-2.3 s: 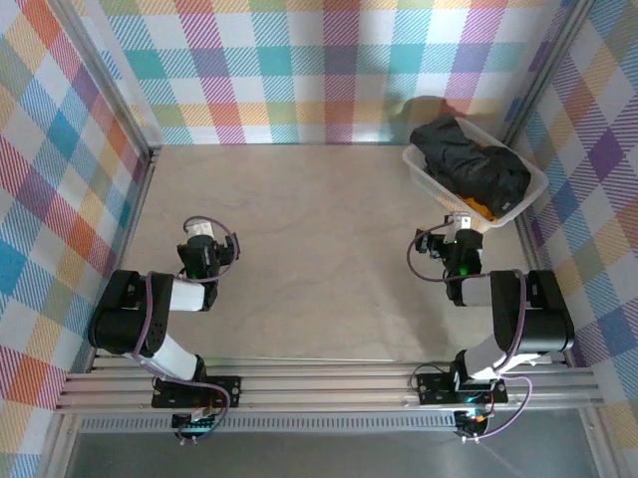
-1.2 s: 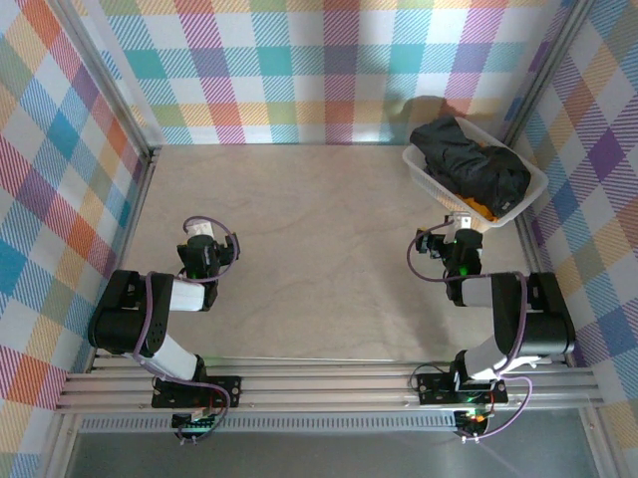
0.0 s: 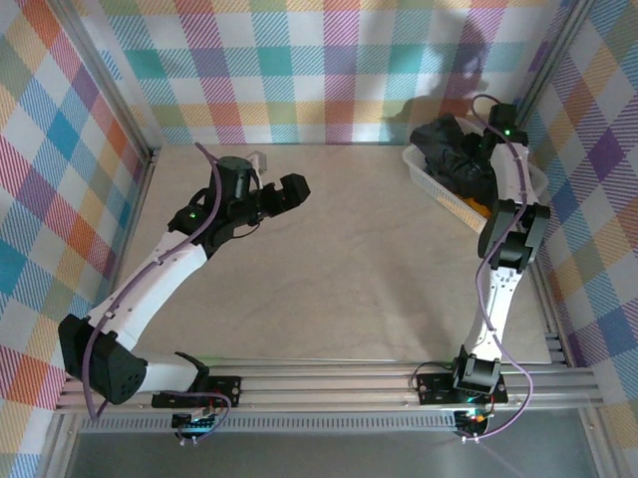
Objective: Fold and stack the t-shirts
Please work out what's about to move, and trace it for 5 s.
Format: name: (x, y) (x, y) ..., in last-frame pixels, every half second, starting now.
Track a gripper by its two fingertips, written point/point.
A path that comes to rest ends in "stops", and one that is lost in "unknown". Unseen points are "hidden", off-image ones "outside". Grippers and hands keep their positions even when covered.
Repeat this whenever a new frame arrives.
dark gray t-shirt: (471, 165) (465, 161) (397, 141) (318, 185) (316, 210) (352, 185) (318, 236) (304, 256) stops
robot's left gripper: (277, 200)/(306, 187) (279, 209)/(306, 197) (250, 210)/(278, 197) (217, 226)/(247, 209) (216, 243)/(246, 228) (223, 242)/(252, 226) (238, 255)/(266, 243) (302, 277)/(334, 289) (305, 282)/(307, 283) (273, 238)/(273, 238) (290, 267)/(313, 280)
robot's right gripper: (461, 153)/(480, 168) (462, 147)/(462, 147) (450, 70)/(450, 70) (295, 165)/(295, 165) (313, 183)/(313, 183) (331, 167)/(331, 167) (286, 232)/(306, 239) (396, 240)/(412, 254) (394, 254)/(409, 268) (382, 254)/(396, 268) (384, 255)/(398, 269)

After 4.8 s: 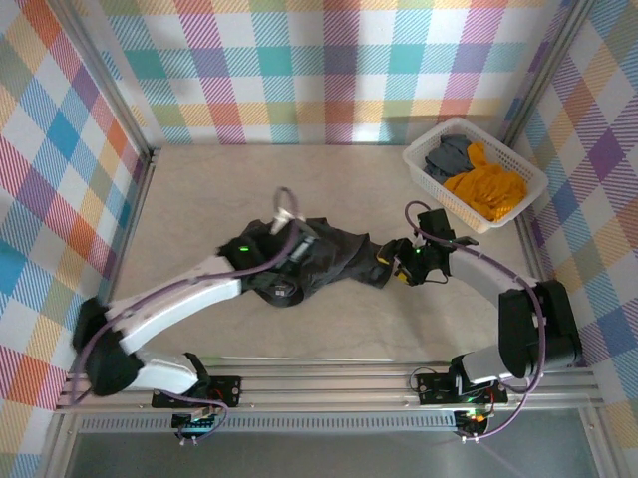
dark gray t-shirt: (304, 256) (304, 256) (304, 256) (300, 253) (289, 255) (280, 261) (272, 267) (268, 268) (266, 255) (279, 233) (303, 215)
robot's left gripper: (274, 245)/(294, 251) (306, 268)/(326, 283) (315, 272)/(316, 272) (283, 237)/(283, 237) (195, 251)/(195, 251) (172, 251)/(172, 251) (155, 259)/(155, 259) (157, 259)/(157, 259) (166, 242)/(167, 241) (140, 187)/(140, 186) (115, 137)/(115, 137)
robot's right gripper: (381, 258)/(395, 272) (388, 263)/(402, 277) (389, 264)/(403, 278) (386, 265)/(399, 279) (374, 265)/(387, 280) (370, 262)/(383, 281) (362, 271)/(370, 292) (343, 267)/(350, 286) (355, 245)/(355, 245) (390, 170)/(391, 170) (427, 112)/(427, 112)

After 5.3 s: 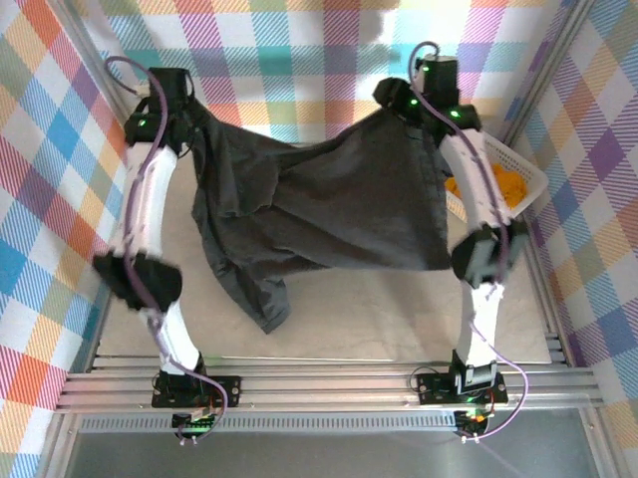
dark gray t-shirt: (317, 204) (296, 210) stops
robot's left gripper: (180, 124)/(193, 112) (195, 231)/(213, 217) (220, 304)/(235, 292) (204, 289)/(204, 289) (214, 299)/(221, 293) (243, 302)/(251, 298) (238, 301)/(244, 297) stops
robot's right gripper: (378, 92)/(393, 102) (373, 187)/(390, 196) (389, 242)/(405, 252) (409, 236)/(423, 246) (401, 215)/(413, 222) (399, 228)/(411, 234) (402, 232)/(408, 235) (401, 219)/(408, 223) (401, 219)/(415, 225) (398, 222)/(409, 228) (398, 225)/(408, 230)

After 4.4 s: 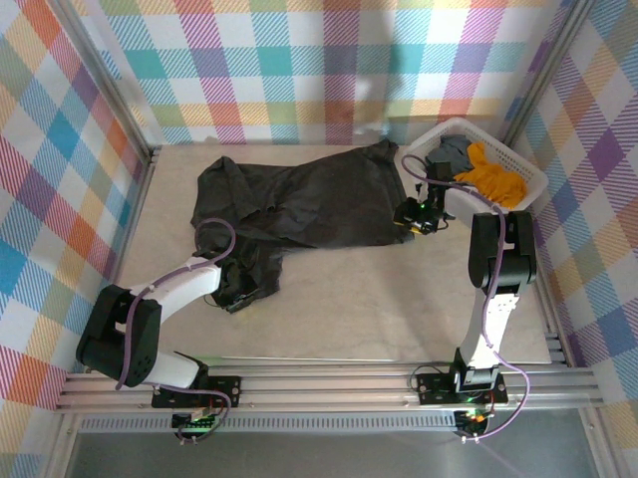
robot's left gripper: (238, 301)/(244, 298) (238, 301)/(244, 297) (238, 300)/(244, 297) (238, 299)/(244, 296) (237, 299)/(242, 295) (234, 299)/(239, 296) (231, 294)/(237, 290) (226, 292)/(234, 287) (217, 285)/(225, 279) stops
robot's right gripper: (397, 221)/(410, 227) (398, 225)/(409, 230) (403, 227)/(404, 227) (407, 210)/(407, 210) (410, 204)/(410, 204) (413, 185)/(413, 185) (407, 189)/(407, 189) (409, 178)/(423, 183) (413, 216)/(424, 222) stops

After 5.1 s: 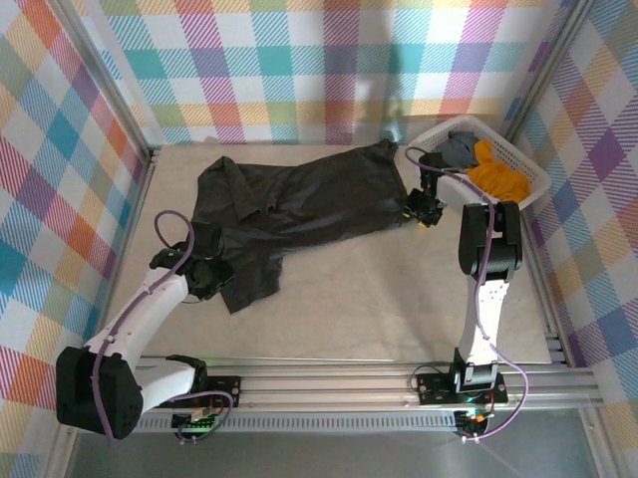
dark gray t-shirt: (294, 207) (294, 207) (297, 211) (307, 220) (311, 223) (311, 223) (300, 213) (280, 205) (288, 234) (288, 230) (285, 216)
robot's left gripper: (217, 285)/(225, 279) (213, 285)/(221, 278) (180, 281)/(190, 269) (189, 266)/(197, 253) (210, 267)/(221, 254) (217, 256)/(221, 251) (196, 225)/(196, 225) (104, 141)/(104, 140) (126, 133)/(126, 132) (121, 72)/(121, 71) (178, 217)/(179, 214)
robot's right gripper: (410, 215)/(420, 221) (410, 217)/(413, 219) (418, 220)/(418, 220) (439, 247)/(439, 247) (436, 246)/(436, 246) (435, 246)/(435, 246) (431, 219)/(431, 219) (472, 140)/(472, 140) (451, 125)/(451, 125) (448, 64)/(448, 64) (434, 174)/(434, 175)

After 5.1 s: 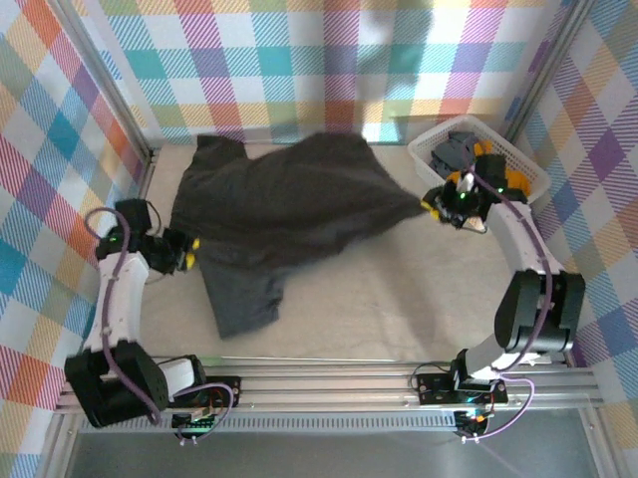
dark gray t-shirt: (284, 213) (278, 224) (277, 225) (276, 225) (276, 225) (276, 225) (276, 225) (288, 226) (299, 226) (311, 227) (311, 227)
robot's left gripper: (191, 255)/(195, 244) (197, 279)/(204, 264) (214, 267)/(220, 256) (193, 258)/(201, 245) (202, 273)/(210, 261) (216, 346)/(225, 336) (207, 263)/(215, 251) (214, 247)/(223, 238) (237, 237)/(249, 228) (231, 328)/(243, 321) (232, 344)/(244, 336)
robot's right gripper: (424, 201)/(428, 207) (398, 235)/(409, 242) (386, 221)/(395, 225) (380, 233)/(389, 237) (381, 226)/(390, 230) (388, 230)/(398, 235) (370, 203)/(378, 206) (377, 218)/(386, 221) (405, 224)/(415, 229) (401, 232)/(414, 239) (403, 256)/(416, 263)

